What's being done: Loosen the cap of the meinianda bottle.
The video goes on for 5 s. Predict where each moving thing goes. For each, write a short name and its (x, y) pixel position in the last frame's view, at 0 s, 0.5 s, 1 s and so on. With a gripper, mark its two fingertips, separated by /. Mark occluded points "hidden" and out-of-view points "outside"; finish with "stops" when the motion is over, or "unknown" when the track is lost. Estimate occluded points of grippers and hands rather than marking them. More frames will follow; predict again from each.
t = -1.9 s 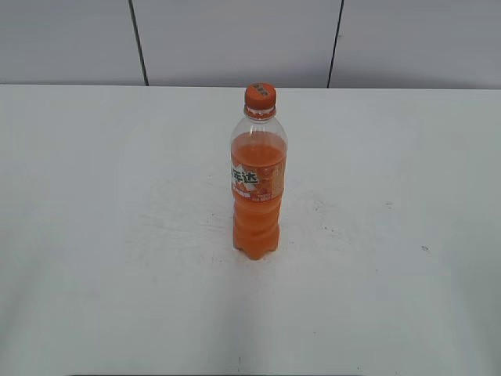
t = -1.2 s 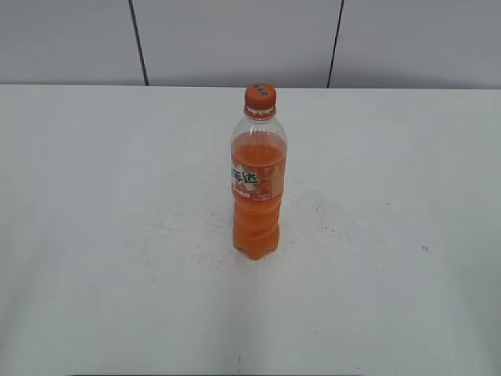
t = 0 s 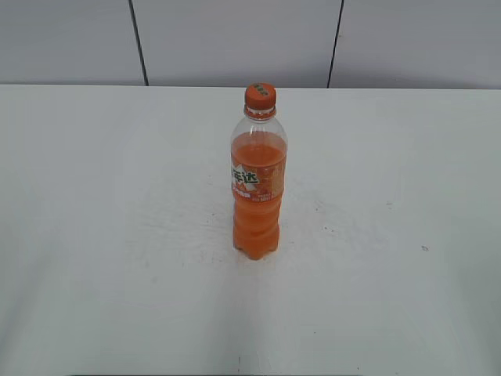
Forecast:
robot's left gripper: outside outside outside outside/(34, 101) (103, 151)/(124, 174) (164, 163)/(171, 204) (238, 183)/(240, 223) (278, 189)/(281, 219) (280, 194)/(282, 217) stops

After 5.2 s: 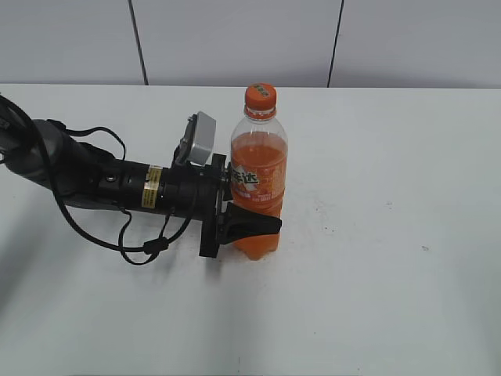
robot's right gripper: outside outside outside outside (345, 41)/(387, 52) (279, 54)/(322, 66) (245, 68)/(290, 77) (244, 88)/(288, 94) (249, 93)/(283, 97) (252, 97)/(276, 93) (257, 105)/(264, 87)

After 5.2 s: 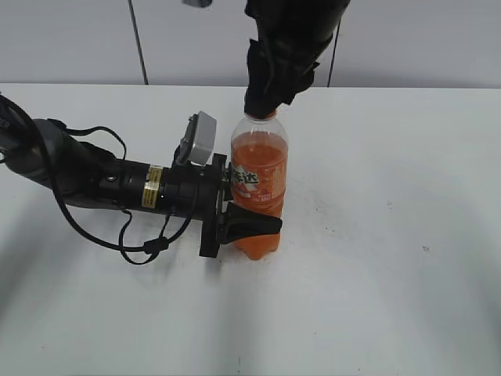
orange bottle cap: (261, 96) (261, 96) (265, 80) (346, 32) (412, 122) (473, 215) (450, 233) (441, 238) stops
robot's left gripper: (281, 196)/(283, 218) (281, 196)/(283, 219) (281, 197)/(283, 219) (281, 197)/(283, 220) (281, 197)/(283, 220) (281, 197)/(283, 220) (281, 197)/(283, 220) (281, 197)/(283, 220) (281, 197)/(282, 230) (285, 158)/(287, 194) (288, 47)/(291, 94)
robot's right gripper: (259, 107)/(262, 87) (262, 106)/(260, 86) (264, 86)/(269, 66) (337, 31)/(357, 19) (462, 119)/(484, 116) (463, 213)/(483, 213) (442, 235)/(461, 235) (433, 234)/(468, 235) (429, 205)/(465, 209) (436, 170)/(473, 174) (443, 145)/(481, 149)

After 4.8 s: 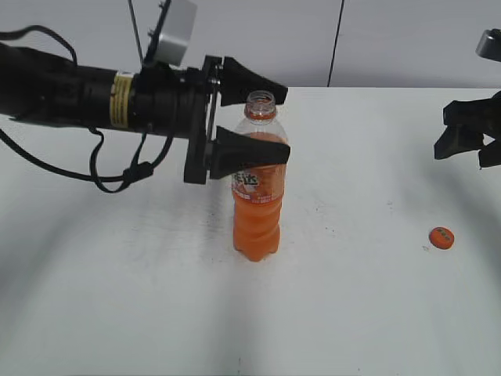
robot's left gripper: (288, 96)/(290, 136) (269, 20)/(274, 66) outside outside (5, 27)/(56, 33) outside/(49, 86) (14, 161)/(63, 165) (3, 206)/(53, 211) outside outside outside
robot's right gripper: (441, 156)/(479, 160) (449, 125)/(488, 129) (460, 117)/(499, 122) (461, 133)/outside (463, 142)/outside (463, 144)/outside (464, 145)/outside (470, 165)/outside (489, 188)/outside outside outside

